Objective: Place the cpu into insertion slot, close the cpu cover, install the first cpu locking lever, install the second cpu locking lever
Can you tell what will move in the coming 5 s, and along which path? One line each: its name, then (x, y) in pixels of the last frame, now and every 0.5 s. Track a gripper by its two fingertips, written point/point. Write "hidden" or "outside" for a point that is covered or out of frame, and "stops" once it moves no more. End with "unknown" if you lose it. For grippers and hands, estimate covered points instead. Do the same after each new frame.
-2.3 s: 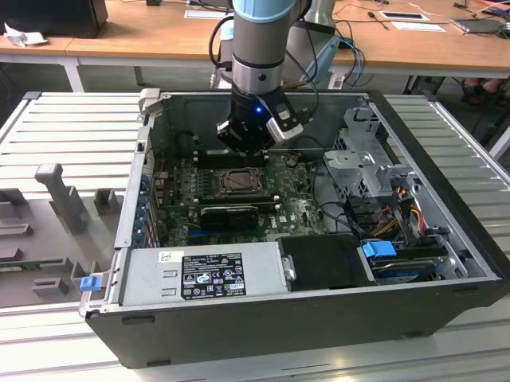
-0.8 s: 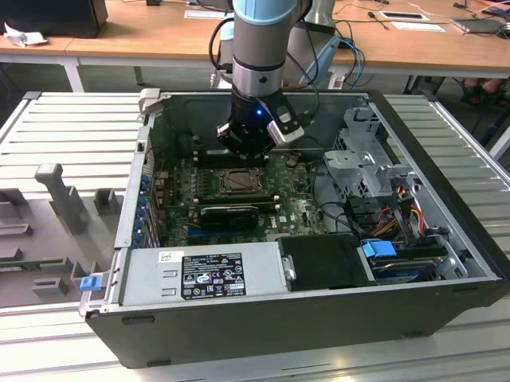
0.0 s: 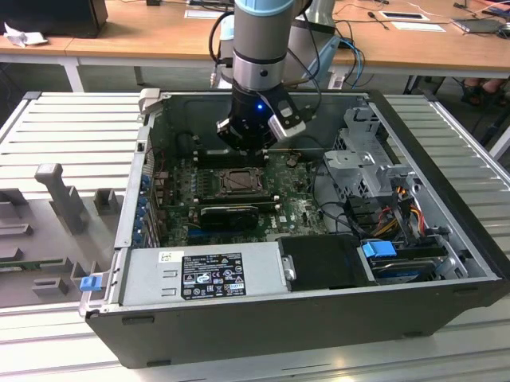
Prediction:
gripper: (250, 164)/(249, 164) (250, 167)/(250, 167) (251, 172)/(250, 172) (251, 170)/(251, 170) (252, 172)/(251, 172) (252, 175)/(252, 176) (252, 178)/(252, 178) (253, 179)/(252, 180) (253, 181)/(253, 181) (252, 185)/(252, 185) (250, 185)/(249, 185)

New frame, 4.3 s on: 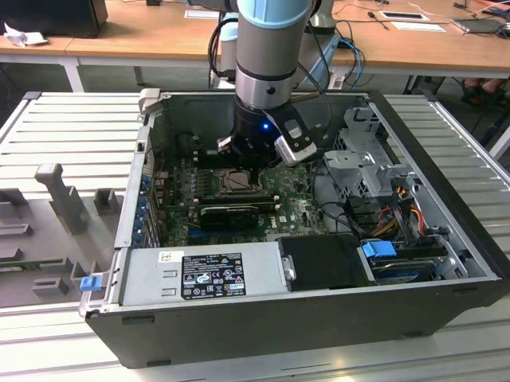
gripper: (253, 183)/(252, 183) (251, 186)/(251, 186) (246, 183)/(246, 183) (245, 182)/(244, 182) (239, 183)/(239, 183) (238, 187)/(238, 187) (235, 189)/(235, 189) (230, 186)/(230, 186) (227, 191)/(227, 191) (223, 196)/(222, 196) (219, 196)/(219, 196)

